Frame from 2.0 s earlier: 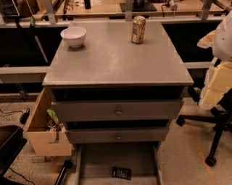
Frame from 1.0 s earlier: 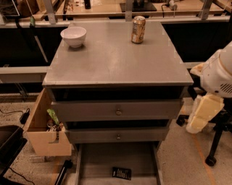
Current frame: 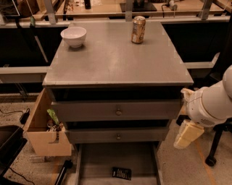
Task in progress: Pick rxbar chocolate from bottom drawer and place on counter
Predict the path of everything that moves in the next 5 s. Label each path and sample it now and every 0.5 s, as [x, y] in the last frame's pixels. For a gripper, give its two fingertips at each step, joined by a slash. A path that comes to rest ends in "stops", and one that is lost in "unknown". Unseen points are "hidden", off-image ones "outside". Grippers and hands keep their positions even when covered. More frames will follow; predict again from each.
robot gripper: [181, 90]/[177, 146] [177, 100]/[171, 154] [170, 124]/[160, 172] [166, 138]/[156, 183] [161, 138]/[153, 180] [157, 138]/[149, 178] [150, 141]/[143, 176] [149, 147]/[142, 180] [148, 150]/[142, 182] [145, 151]/[141, 182] [140, 151]/[138, 183]

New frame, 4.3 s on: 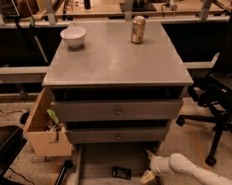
robot gripper: [147, 151]/[142, 182] [142, 151]/[139, 183] [137, 152]/[135, 183] [132, 153]/[133, 184] [129, 155]/[132, 184] [129, 156]/[132, 184] [127, 156]/[130, 184] [125, 152]/[126, 183] [123, 148]/[123, 181] [124, 150]/[124, 182] [124, 150]/[125, 183]

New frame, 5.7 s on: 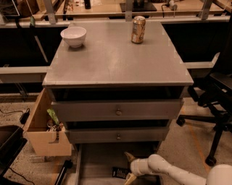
black rxbar chocolate bar: [122, 173] [122, 173] [122, 173] [122, 173] [122, 173] [122, 173] [122, 173] [122, 173] [121, 173] [121, 173] [119, 168]
robot gripper: [125, 152]/[125, 184] [125, 154]/[125, 184] [124, 156]/[124, 184] [124, 156]/[123, 184] [123, 157]/[123, 184] [122, 158]/[122, 184] [121, 159]/[119, 184] [118, 163]/[116, 181] [117, 164]/[116, 179] [116, 165]/[115, 178] [114, 161]/[112, 173]

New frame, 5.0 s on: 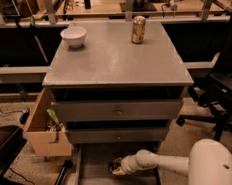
black rxbar chocolate bar: [119, 168] [118, 164] [116, 160] [119, 158] [118, 156] [112, 154] [114, 147] [124, 129] [127, 122] [127, 101] [127, 80]
robot gripper: [114, 161]/[112, 173] [111, 157]/[110, 169] [109, 152]/[108, 165] [112, 150]/[111, 163] [110, 149]/[110, 162] [104, 146]/[104, 161] [103, 137]/[103, 154] [112, 118]/[112, 136] [115, 112]/[115, 130] [116, 91]/[116, 107] [117, 72]/[117, 86]

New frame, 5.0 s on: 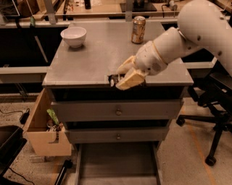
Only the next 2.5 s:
black rxbar chocolate bar: [127, 80] [125, 63] [128, 44] [126, 50] [124, 55] [123, 59]
robot gripper: [117, 72]/[117, 86] [114, 56]/[115, 68] [118, 35]/[118, 48] [117, 36]/[117, 49] [117, 36]/[117, 50] [116, 36]/[116, 51]

